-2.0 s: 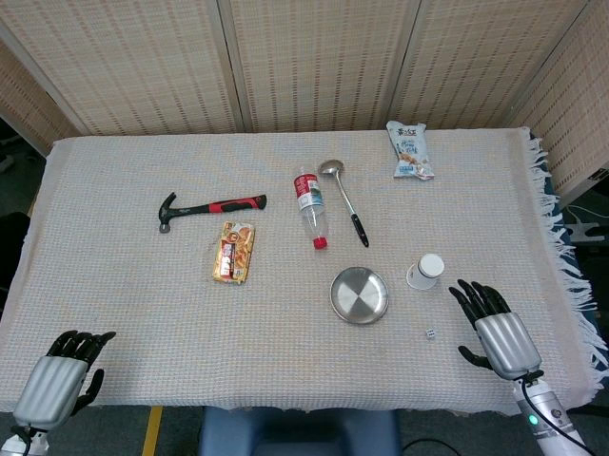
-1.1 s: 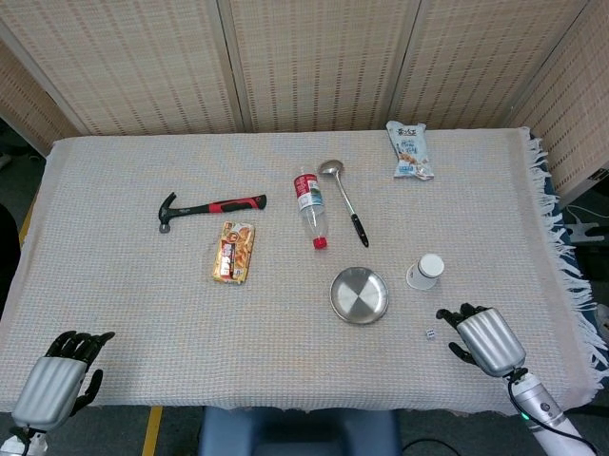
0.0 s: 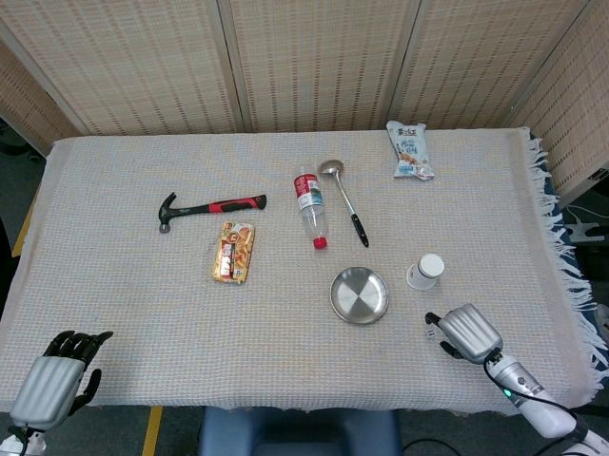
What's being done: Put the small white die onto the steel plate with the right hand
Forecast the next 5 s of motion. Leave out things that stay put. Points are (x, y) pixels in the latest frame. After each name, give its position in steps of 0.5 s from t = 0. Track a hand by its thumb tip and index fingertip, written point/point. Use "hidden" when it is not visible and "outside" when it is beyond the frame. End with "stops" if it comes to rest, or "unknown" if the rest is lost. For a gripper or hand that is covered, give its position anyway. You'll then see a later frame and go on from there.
small white die: (430, 333) (430, 333) (430, 333) (432, 335) (432, 335) (432, 333) (431, 334) (427, 330) (413, 313) (385, 300) (360, 304)
right robot hand: (442, 343)/(427, 322) (441, 344)/(427, 324) (438, 342)/(428, 326) (436, 341)/(431, 330) (436, 339)/(434, 333) (432, 340)/(425, 327) (432, 341)/(425, 328) (427, 335)/(423, 324) (413, 318)/(409, 307) (386, 306)/(383, 294) (389, 306)/(376, 281)

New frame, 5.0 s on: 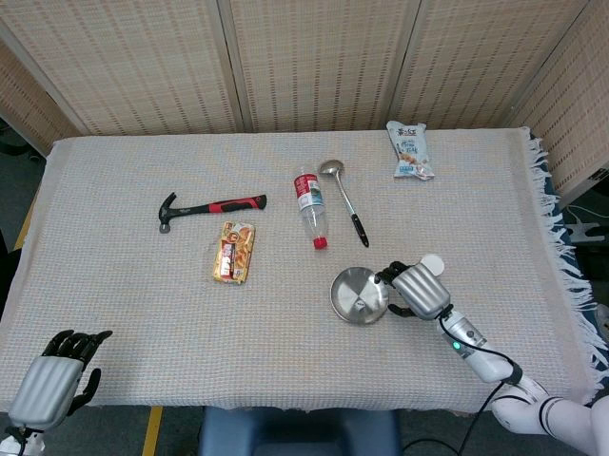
white paper cup: (425, 272) (425, 272) (426, 271) (423, 268) (401, 276) (373, 291) (367, 293) (363, 291) (362, 286) stops
right robot hand: (389, 306)/(376, 281) (409, 282)/(398, 252) (421, 280)/(411, 252) (418, 276)/(413, 258) (396, 283)/(392, 268) (369, 298)/(364, 282) (363, 301)/(357, 285) (356, 302)/(350, 288) (351, 297)/(346, 284) stops

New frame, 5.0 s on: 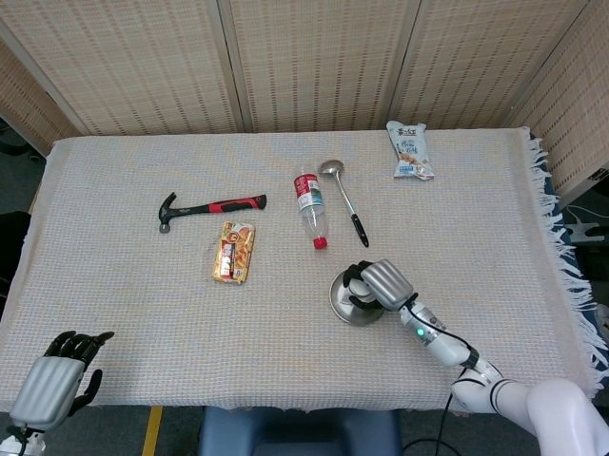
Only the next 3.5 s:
white paper cup: (360, 288) (362, 283) (367, 281) (359, 289) (365, 284) (398, 284) (418, 288) (420, 287)
right robot hand: (350, 298)/(344, 285) (351, 294)/(346, 281) (357, 289)/(352, 276) (350, 298)/(345, 284) (356, 292)/(351, 278) (389, 292)/(386, 278) (410, 296)/(406, 279) (420, 306)/(412, 265)

